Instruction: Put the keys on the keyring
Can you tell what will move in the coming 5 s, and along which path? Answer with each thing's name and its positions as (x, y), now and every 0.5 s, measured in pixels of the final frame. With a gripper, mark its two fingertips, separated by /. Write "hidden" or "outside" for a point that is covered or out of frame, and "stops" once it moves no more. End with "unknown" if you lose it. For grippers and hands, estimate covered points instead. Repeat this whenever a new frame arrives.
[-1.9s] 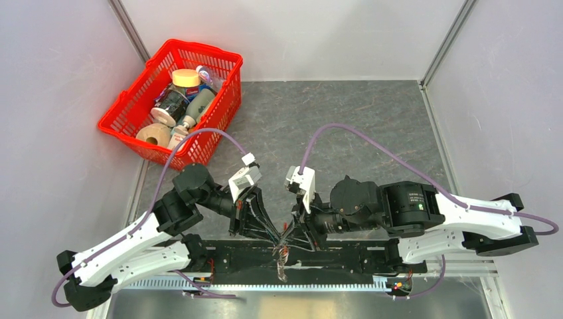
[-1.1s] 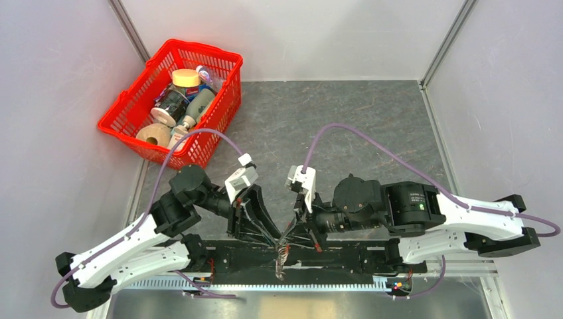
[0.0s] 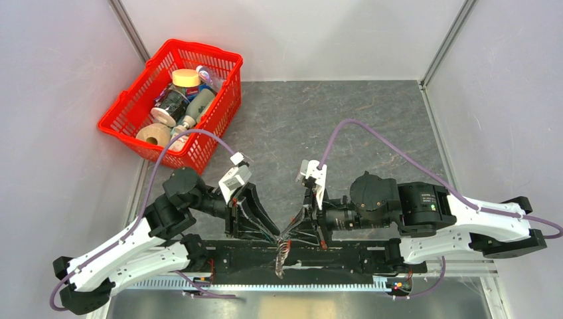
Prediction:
metal keyring holder with red handle: (283, 250) (282, 251) (284, 249) (287, 248) (287, 240) (288, 238) (290, 236) (291, 234) (286, 235) (281, 243) (277, 248)
silver key with black head: (278, 243) (279, 241) (280, 240) (281, 240) (281, 240) (281, 246) (281, 246) (281, 246) (277, 249) (270, 255) (264, 259)
robot's left gripper: (280, 234)/(277, 238) (281, 234)/(280, 236) (280, 236)/(280, 236) (280, 235)/(280, 235) (280, 234)/(280, 234) (281, 233)/(281, 233) (282, 233)/(282, 233) (282, 233)/(282, 233) (277, 235)/(277, 235) (272, 239)/(272, 239) (266, 246)/(266, 246)
robot's right gripper: (283, 233)/(283, 233) (281, 233)/(281, 233) (282, 230)/(282, 230) (280, 227)/(280, 227) (281, 225)/(281, 225) (275, 227)/(275, 227) (277, 224)/(277, 224) (273, 223)/(273, 223) (268, 224)/(268, 224) (262, 230)/(262, 230) (255, 239)/(255, 239)

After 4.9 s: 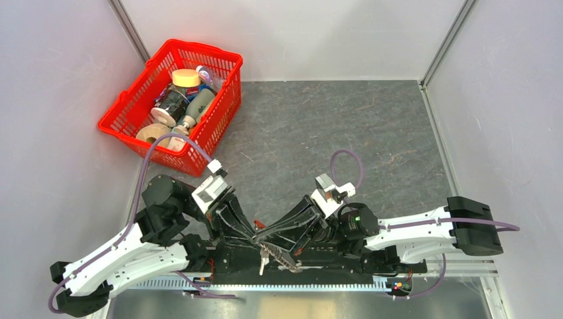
metal keyring holder with red handle: (277, 249) (278, 242) (278, 248) (294, 236) (283, 232) (271, 228) (267, 224) (264, 220) stops
silver key with black head: (264, 260) (260, 250) (270, 236) (286, 229) (277, 223) (267, 217) (264, 214) (261, 212) stops
robot's left gripper: (266, 245)/(266, 245) (276, 235)/(272, 241) (278, 220)/(276, 227) (262, 202)/(261, 210) (257, 197)/(254, 206) (255, 198)/(253, 206) (257, 199)/(256, 202) (256, 202)/(256, 202) stops
robot's right gripper: (255, 238)/(255, 238) (257, 239)/(257, 239) (269, 237)/(269, 237) (287, 222)/(287, 222) (276, 217)/(276, 217) (270, 209)/(270, 209) (262, 201)/(262, 201) (262, 198)/(262, 198) (260, 196)/(260, 196) stops

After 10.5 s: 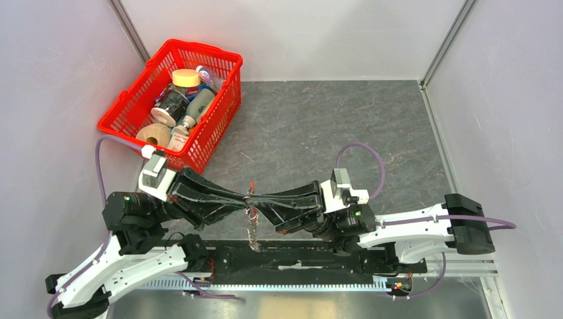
metal keyring holder with red handle: (252, 219) (258, 218) (254, 223) (276, 229) (276, 235) (276, 240) (277, 243) (277, 244) (275, 244) (277, 239) (277, 235)
silver key with black head: (248, 209) (250, 211) (249, 219) (267, 224) (269, 229) (270, 232) (272, 234) (272, 234) (270, 234) (271, 230) (270, 226)
robot's left gripper: (248, 198)/(248, 201) (249, 200)/(249, 200) (251, 207)/(251, 207) (272, 214)/(272, 214) (274, 221)/(274, 221) (276, 225)/(276, 225) (278, 225)/(278, 225) (277, 225)/(277, 225) (276, 226)/(276, 226) (270, 219)/(266, 232) (266, 203)/(264, 216)
robot's right gripper: (248, 199)/(248, 199) (251, 202)/(251, 196) (282, 198)/(283, 181) (279, 235)/(283, 219) (294, 232)/(298, 219) (283, 226)/(287, 217) (278, 226)/(282, 218) (278, 223)/(279, 220) (276, 223)/(276, 223) (278, 223)/(278, 223) (276, 218)/(276, 218)

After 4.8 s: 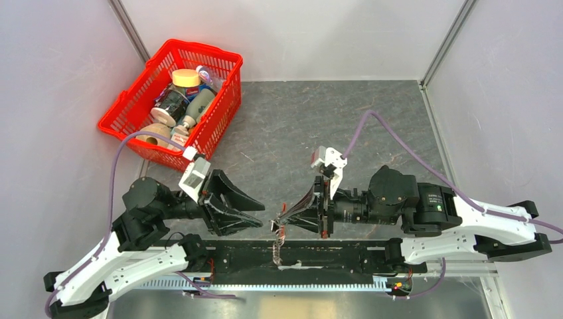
metal keyring holder with red handle: (280, 234) (274, 235) (275, 235) (275, 236) (273, 235) (270, 233) (269, 232) (270, 233) (273, 219) (280, 203) (288, 191)
silver key with black head: (274, 226) (266, 225) (266, 223) (266, 221) (266, 220) (265, 219) (264, 216) (263, 216) (268, 207) (278, 193) (294, 184)
robot's left gripper: (265, 207)/(263, 221) (268, 201)/(266, 214) (264, 206)/(261, 218) (265, 210)/(262, 219) (264, 215)/(264, 215) (265, 214)/(265, 214) (264, 214)/(264, 214) (262, 215)/(262, 215) (256, 205)/(250, 228) (256, 201)/(253, 222) (253, 203)/(251, 223)
robot's right gripper: (280, 218)/(280, 218) (271, 217)/(271, 217) (272, 212)/(272, 212) (273, 211)/(273, 211) (272, 210)/(272, 210) (270, 208)/(270, 208) (264, 207)/(264, 207) (264, 204)/(264, 204) (278, 190)/(278, 190) (285, 177)/(285, 177) (293, 174)/(293, 174)

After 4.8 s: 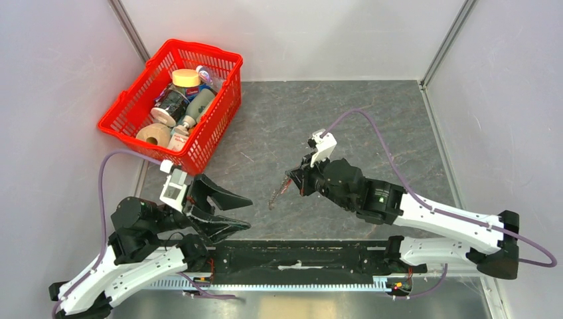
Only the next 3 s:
metal keyring holder with red handle: (283, 189) (298, 193) (293, 201) (290, 204) stops
silver key with black head: (290, 182) (302, 188) stops
robot's left gripper: (253, 202)/(251, 222) (252, 202)/(250, 222) (252, 201)/(251, 221) (254, 201)/(253, 220) (253, 199)/(253, 218) (255, 192)/(258, 214) (249, 181)/(258, 198)
robot's right gripper: (289, 171)/(289, 171) (297, 181)/(297, 181) (304, 183)/(304, 183) (304, 181)/(306, 181) (304, 175)/(317, 175) (311, 172)/(333, 171) (337, 164)/(361, 164)

